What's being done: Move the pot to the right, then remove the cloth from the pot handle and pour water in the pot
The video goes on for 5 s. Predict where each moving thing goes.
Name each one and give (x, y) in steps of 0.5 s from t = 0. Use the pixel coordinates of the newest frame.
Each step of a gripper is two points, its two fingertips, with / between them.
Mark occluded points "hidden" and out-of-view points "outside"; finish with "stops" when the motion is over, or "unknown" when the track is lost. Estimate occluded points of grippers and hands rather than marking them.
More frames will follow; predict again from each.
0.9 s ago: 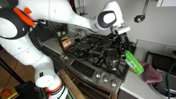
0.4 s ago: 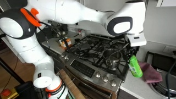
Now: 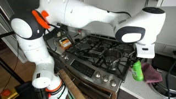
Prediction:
gripper: (131, 67)/(138, 63) (132, 70)/(141, 67) (133, 69)/(142, 68) (133, 68)/(142, 68) (132, 68)/(145, 68) (131, 73)/(144, 73) (136, 81)/(149, 80) (148, 76)/(159, 69) (138, 52)/(142, 45) (123, 41)/(122, 37) (117, 40)/(113, 38)

